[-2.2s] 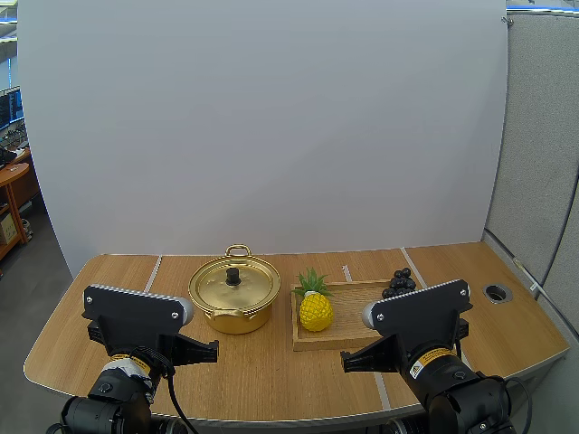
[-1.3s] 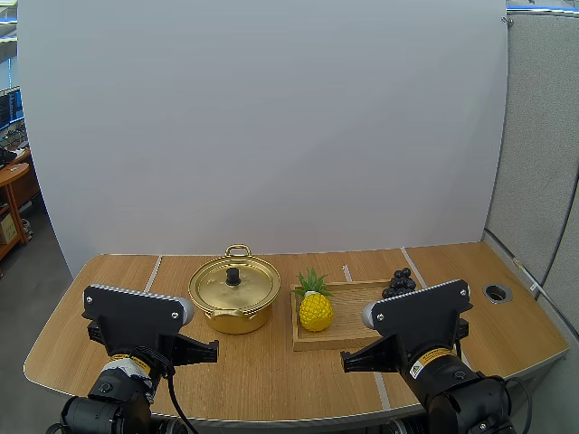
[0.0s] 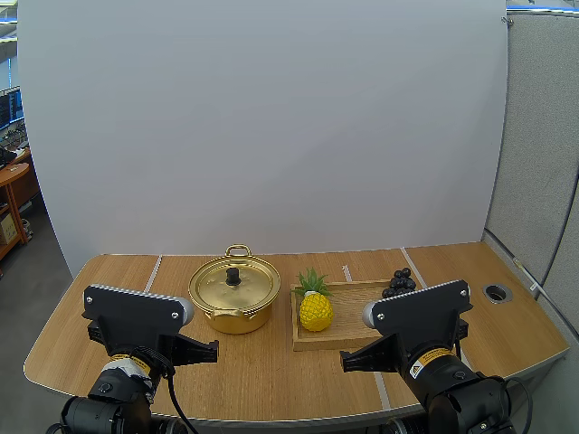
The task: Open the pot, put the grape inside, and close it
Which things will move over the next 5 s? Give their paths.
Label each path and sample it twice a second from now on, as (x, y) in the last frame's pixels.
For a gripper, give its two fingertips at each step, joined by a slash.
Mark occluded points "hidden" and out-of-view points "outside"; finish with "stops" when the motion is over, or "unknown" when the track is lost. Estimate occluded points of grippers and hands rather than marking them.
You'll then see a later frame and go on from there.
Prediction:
left gripper: (156, 324)/(161, 325) (131, 267)/(137, 268) (103, 218)/(112, 220) (108, 208)/(116, 210) (123, 211)/(130, 213) (152, 229)/(158, 231) (174, 247)/(182, 250) (170, 258)/(188, 266) stops
right gripper: (396, 326)/(402, 325) (408, 284)/(414, 283) (424, 260)/(431, 259) (428, 250)/(436, 250) (428, 247)/(436, 247) (422, 256)/(429, 256) (417, 265)/(424, 265) (418, 269)/(428, 269) (410, 279)/(439, 276) (399, 287)/(452, 278) (399, 287)/(452, 278)

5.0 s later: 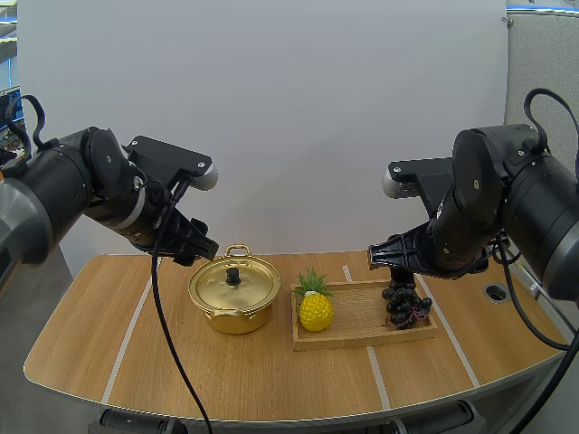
left gripper: (168, 256)/(189, 264) (168, 256)/(189, 264) (168, 256)/(189, 264) (168, 256)/(189, 264) (167, 252)/(189, 261) (165, 241)/(187, 253) (182, 228)/(206, 241) (204, 223)/(229, 238) (218, 252)/(244, 266) (222, 266)/(249, 281) (222, 272)/(248, 286)

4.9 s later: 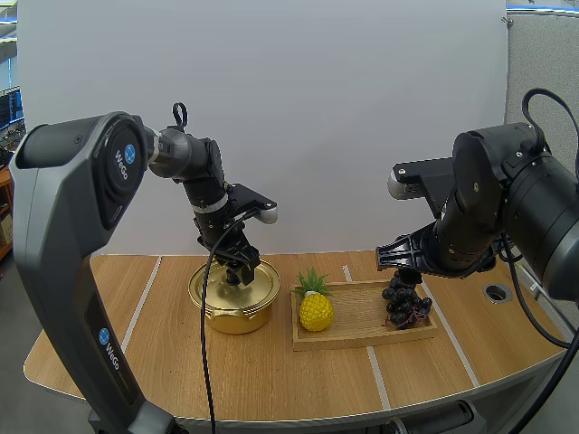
gold pot lid with black knob: (234, 284) (234, 284) (233, 272) (231, 235) (204, 108) hidden hidden hidden hidden hidden hidden
left gripper: (222, 270)/(248, 285) (225, 277)/(245, 288) (228, 268)/(238, 273) (224, 230)/(235, 236) (196, 104)/(207, 110) outside outside outside outside outside outside
right gripper: (407, 283)/(460, 275) (407, 283)/(460, 275) (407, 283)/(460, 275) (407, 283)/(460, 275) (407, 283)/(460, 275) (408, 283)/(461, 274) (407, 277)/(458, 271) (407, 275)/(456, 270) (411, 278)/(455, 275) (415, 282)/(455, 279) (408, 287)/(446, 285)

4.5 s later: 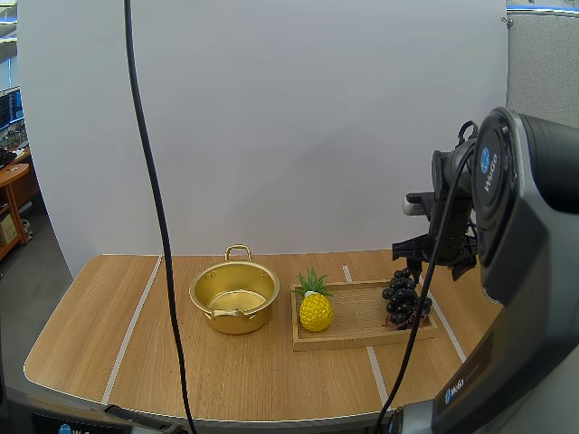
bunch of dark grapes: (405, 300) (405, 300) (405, 300) (405, 300) (405, 301) (405, 302) (405, 292) (389, 269) (332, 254) (268, 255) (248, 263)
right gripper: (415, 282)/(455, 279) (407, 288)/(445, 285) (399, 294)/(436, 291) (391, 299)/(426, 297) (390, 304)/(423, 301) (390, 309)/(420, 306) (392, 299)/(414, 296) (375, 271)/(398, 268) (313, 253)/(338, 248) (249, 256)/(273, 250) (231, 264)/(254, 258)

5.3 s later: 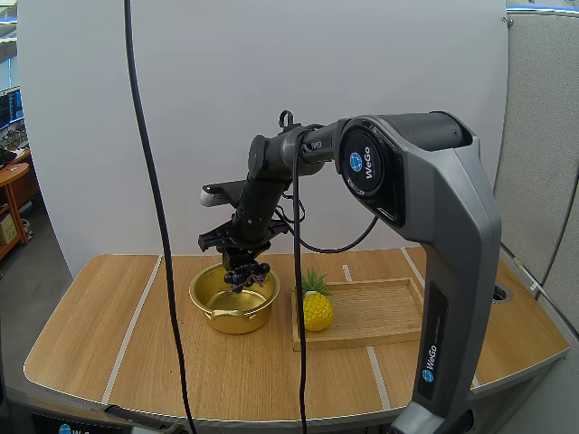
bunch of dark grapes: (245, 269) (242, 282) (239, 290) stops
right gripper: (228, 270)/(251, 265) (225, 288)/(247, 282) (223, 300)/(244, 294) (223, 303)/(245, 297) (210, 304)/(252, 295) (217, 284)/(255, 272) (241, 277)/(281, 262) (268, 275)/(311, 258) (297, 275)/(344, 256) (332, 283)/(387, 262) (363, 297)/(425, 273)

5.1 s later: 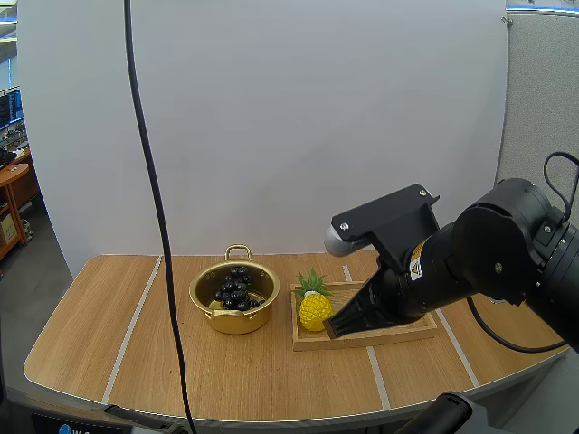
gold pot lid with black knob: hidden hidden hidden hidden (181, 35) (204, 107) (213, 156) (230, 211) (234, 250) (235, 266) (233, 272)
left gripper: outside outside outside outside outside (195, 103)/(207, 109) (203, 154)/(215, 159) (223, 207)/(234, 212) (227, 246)/(238, 251) (229, 262)/(239, 267) (227, 268)/(238, 273)
right gripper: (366, 305)/(428, 279) (368, 316)/(430, 290) (368, 316)/(430, 290) (368, 316)/(430, 290) (368, 316)/(430, 290) (368, 309)/(431, 285) (369, 289)/(433, 271) stops

